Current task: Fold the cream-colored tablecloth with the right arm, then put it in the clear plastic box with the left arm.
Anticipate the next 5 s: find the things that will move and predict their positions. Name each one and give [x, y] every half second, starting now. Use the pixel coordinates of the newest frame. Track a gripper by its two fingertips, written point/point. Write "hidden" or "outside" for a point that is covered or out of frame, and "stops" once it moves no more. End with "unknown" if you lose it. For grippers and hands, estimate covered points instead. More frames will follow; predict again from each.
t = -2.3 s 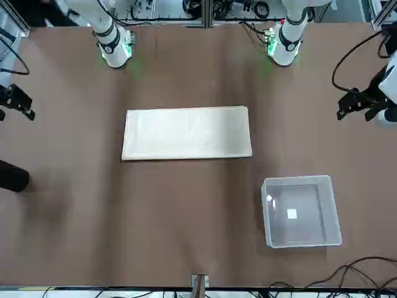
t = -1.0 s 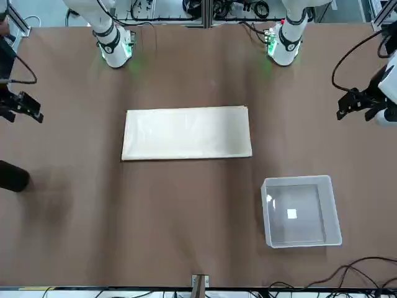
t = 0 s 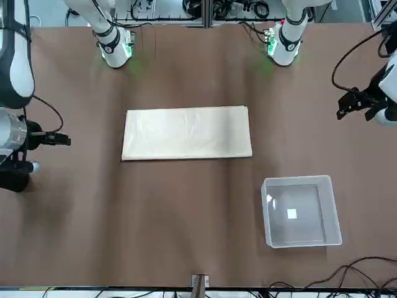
left gripper: [70, 143]/[68, 139] [88, 148]/[86, 145] [102, 153]/[100, 151] [111, 152]/[109, 150] [119, 150]/[117, 148] [127, 143]/[125, 146] [131, 137]/[129, 141] [135, 135]/[133, 140] stops

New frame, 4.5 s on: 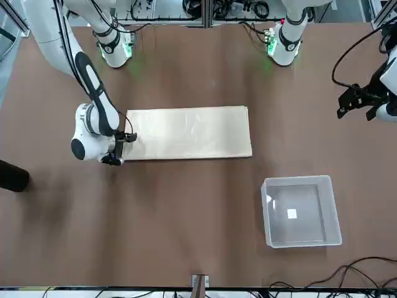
cream-colored tablecloth: [187, 133] [187, 133] [187, 133] [187, 133] [187, 133] [186, 134] [185, 134] [180, 136] [175, 137] stops
left gripper: [137, 135]/[134, 140] [136, 135]/[133, 140] [135, 135]/[133, 138] [134, 135]/[133, 138] [133, 135]/[132, 138] [131, 135]/[131, 137] [129, 134]/[128, 136] [126, 130]/[125, 133] [123, 127]/[122, 129] [126, 120]/[125, 123] [130, 114]/[129, 116]

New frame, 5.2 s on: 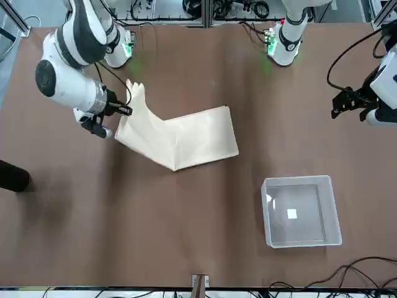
cream-colored tablecloth: [174, 134] [180, 133] [185, 131] [189, 131] [191, 131] [194, 132] [196, 133] [198, 134] [199, 135] stops
left gripper: [131, 111]/[131, 114] [145, 103]/[144, 106] [161, 94]/[160, 96] [171, 96]/[170, 99] [181, 98]/[180, 101] [190, 99]/[189, 102] [195, 104]/[193, 106] [198, 110]/[197, 112] [202, 113]/[200, 115] [207, 112]/[205, 114] [210, 109]/[208, 111]

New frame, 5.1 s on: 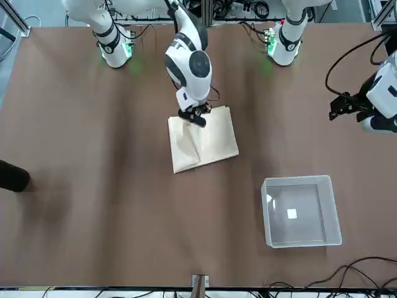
left gripper: [210, 108]/[209, 110] [214, 108]/[212, 111] [215, 110]/[214, 113] [218, 110]/[216, 114] [220, 110]/[216, 116] [221, 110]/[216, 118] [216, 115]/[211, 123] [210, 122]/[205, 130] [185, 132]/[180, 142] [151, 143]/[146, 152] [114, 155]/[110, 165]
right gripper: [331, 119]/[358, 121] [330, 120]/[358, 122] [330, 120]/[357, 122] [330, 121]/[358, 122] [331, 121]/[358, 123] [331, 122]/[358, 123] [322, 118]/[348, 120] [312, 114]/[335, 116] [291, 100]/[310, 102] [270, 105]/[285, 106] [244, 127]/[253, 124]

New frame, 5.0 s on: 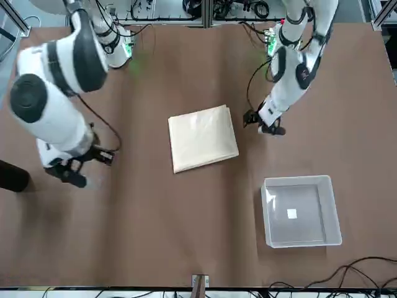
cream-colored tablecloth: [203, 138] [203, 138] [203, 138] [203, 138] [203, 139] [202, 140] [203, 139] [223, 129] [236, 125] [239, 129] [238, 133]
left gripper: [114, 155]/[110, 165] [84, 158]/[82, 167] [58, 161]/[56, 170] [36, 157]/[36, 167] [29, 153]/[30, 164] [22, 140]/[24, 152] [15, 118]/[17, 132] [15, 116]/[17, 130] [15, 119]/[0, 112] [22, 111]/[0, 107] [21, 101]/[0, 104]
right gripper: [244, 127]/[253, 124] [235, 134]/[241, 131] [228, 137]/[233, 134] [224, 138]/[230, 135] [221, 144]/[227, 139] [225, 145]/[228, 142] [226, 143]/[228, 140] [243, 135]/[244, 132] [254, 130]/[255, 128] [254, 133]/[255, 130] [252, 143]/[254, 140]

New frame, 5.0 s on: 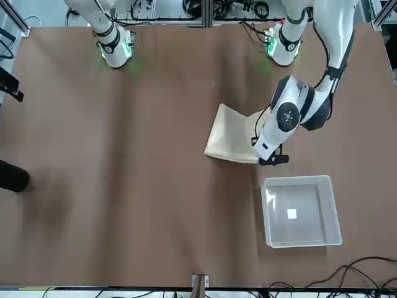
cream-colored tablecloth: [238, 133] [236, 138] [232, 137] [228, 135] [224, 135] stops
left gripper: [21, 101]/[0, 104] [19, 103]/[0, 106] [26, 105]/[2, 106] [34, 107]/[5, 107] [34, 106]/[5, 106] [35, 106]/[6, 106] stops
right gripper: [252, 143]/[254, 140] [247, 150]/[249, 147] [235, 141]/[237, 138] [223, 132]/[225, 130] [212, 130]/[214, 127] [208, 130]/[210, 128] [203, 130]/[207, 125] [196, 137]/[205, 123] [193, 137]/[203, 120] [197, 129]/[209, 113] [207, 127]/[221, 109]

